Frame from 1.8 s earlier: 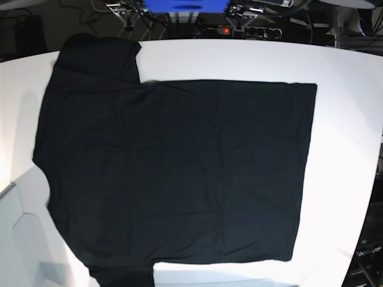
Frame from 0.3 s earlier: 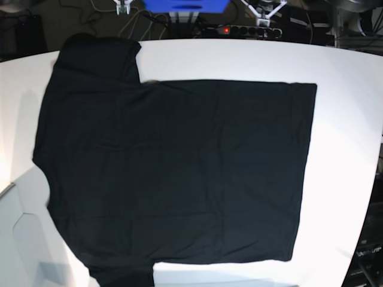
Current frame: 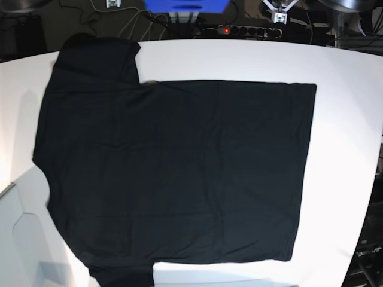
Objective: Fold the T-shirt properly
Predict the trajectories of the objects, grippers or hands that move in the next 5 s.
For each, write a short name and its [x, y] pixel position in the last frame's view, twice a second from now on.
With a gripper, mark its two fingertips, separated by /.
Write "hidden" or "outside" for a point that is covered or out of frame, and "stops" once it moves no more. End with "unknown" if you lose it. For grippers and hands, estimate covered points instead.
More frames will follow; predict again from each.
robot's left gripper: [267, 5]/[267, 5] [283, 14]/[283, 14] [298, 30]/[297, 30] [313, 48]/[313, 48] [320, 66]/[308, 66] [327, 78]/[308, 80] [318, 87]/[300, 89] [317, 86]/[303, 88] [310, 86]/[308, 87] stops
robot's right gripper: outside [109, 8]/[108, 8] [102, 22]/[101, 22] [90, 33]/[89, 33] [89, 62]/[87, 62] [95, 66]/[81, 68] [94, 68]/[80, 70] [76, 70]/[62, 71] [83, 67]/[70, 69] [71, 74]/[52, 74] [71, 66]/[54, 66]

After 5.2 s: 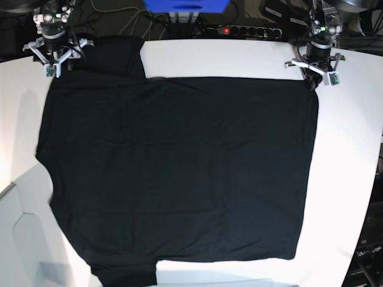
black T-shirt: [170, 161] [170, 161] [169, 159] [171, 172] [174, 185] [176, 196] stops
robot's left gripper: [310, 83]/[308, 84] [310, 83]/[308, 84] [310, 86]/[307, 87] [327, 103]/[324, 103] [326, 146]/[324, 147] [328, 172]/[326, 173] [324, 177]/[322, 178] [325, 143]/[308, 151] [318, 141]/[302, 149] [303, 152]/[302, 152] [313, 176]/[312, 177]
robot's right gripper: [72, 67]/[54, 68] [68, 67]/[66, 67] [52, 83]/[51, 83] [51, 117]/[49, 117] [52, 169]/[51, 169] [54, 187]/[53, 187] [69, 199]/[68, 199] [70, 197]/[69, 198] [70, 197]/[69, 198] [70, 197]/[69, 198] [76, 209]/[75, 209]

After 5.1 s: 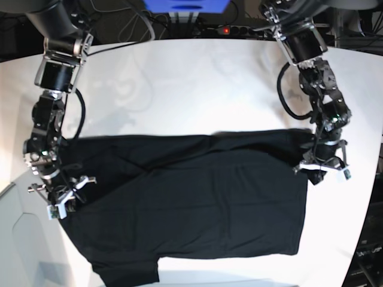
black T-shirt: [177, 198] [177, 199] [177, 199] [176, 200] [176, 201] [175, 201] [175, 201] [174, 201] [173, 201] [172, 200] [169, 194]
robot's left gripper: [314, 183]/[314, 183] [317, 198]/[316, 198] [326, 185]/[325, 186] [327, 191]/[327, 192] [330, 204]/[330, 205] [324, 203]/[323, 203] [330, 198]/[318, 208] [324, 160]/[308, 170] [312, 155]/[303, 161] [305, 157]/[304, 158] [307, 153]/[306, 154]
robot's right gripper: [75, 209]/[74, 209] [73, 214]/[71, 214] [70, 209]/[69, 209] [63, 208]/[62, 208] [63, 208]/[62, 208] [63, 209]/[62, 209] [70, 208]/[55, 209] [58, 189]/[40, 189] [50, 177]/[33, 176] [52, 157]/[36, 155] [44, 152]/[42, 152]

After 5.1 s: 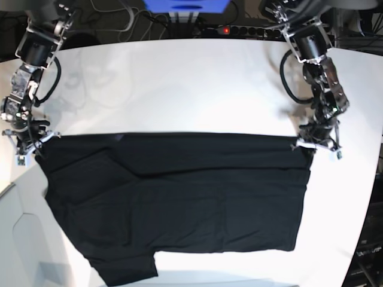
black T-shirt: [168, 193] [167, 219] [168, 209] [169, 179] [170, 153] [172, 127] [172, 121] stops
robot's left gripper: [309, 154]/[308, 155] [325, 207]/[324, 208] [321, 176]/[320, 176] [324, 130]/[323, 131] [322, 82]/[321, 82] [320, 68]/[319, 68] [326, 64]/[314, 68] [350, 110]/[333, 120] [335, 150]/[319, 161] [320, 167]/[303, 175] [316, 174]/[298, 181]
robot's right gripper: [41, 152]/[38, 152] [29, 212]/[26, 212] [37, 180]/[34, 180] [34, 123]/[31, 123] [35, 86]/[32, 86] [37, 75]/[35, 75] [39, 74]/[28, 74] [32, 119]/[17, 115] [59, 186]/[44, 183] [79, 190]/[64, 190] [83, 189]/[70, 188]

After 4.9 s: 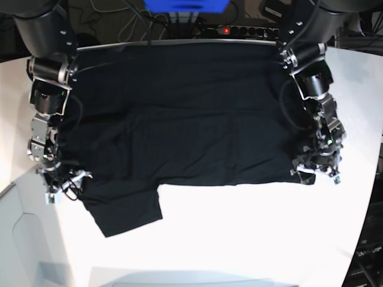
black T-shirt: [172, 121] [172, 121] [171, 120] [172, 115] [175, 104] [172, 91] [172, 90] stops
robot's left gripper: [319, 171]/[302, 180] [310, 176]/[299, 180] [305, 175]/[305, 176] [315, 170]/[314, 170] [323, 146]/[323, 147] [328, 118]/[327, 118] [325, 110]/[325, 111] [325, 105]/[324, 105] stops
robot's right gripper: [84, 189]/[70, 188] [77, 188]/[76, 188] [76, 188]/[75, 188] [58, 190]/[56, 189] [57, 165]/[55, 165] [53, 130]/[51, 130] [57, 120]/[55, 121] [48, 122]/[43, 122] [57, 135]/[48, 136] [70, 117]/[58, 119] [54, 117]/[53, 117]

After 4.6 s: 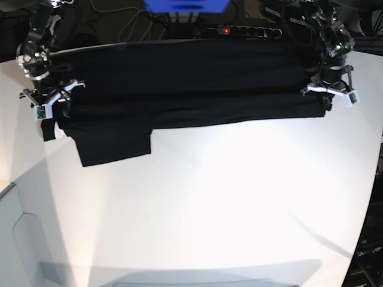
black T-shirt: [172, 88] [172, 88] [172, 88] [172, 88] [172, 88] [173, 86] [176, 84] [178, 82] [175, 80] [175, 80] [179, 80]
robot's left gripper: [324, 104]/[324, 105] [324, 104]/[324, 104] [324, 103]/[323, 104] [323, 102]/[322, 103] [323, 103]/[322, 103] [323, 103]/[322, 104] [324, 104]/[323, 105] [332, 117]/[331, 118] [328, 110]/[327, 110] [327, 103]/[326, 103] [327, 87]/[327, 87]
robot's right gripper: [71, 116]/[58, 118] [53, 117]/[52, 118] [72, 149]/[62, 151] [86, 150]/[74, 152] [85, 151]/[84, 151] [69, 148]/[68, 148] [35, 123]/[34, 123] [46, 77]/[45, 77] [43, 49]/[42, 49] [41, 68]/[40, 68] [49, 90]/[48, 90]

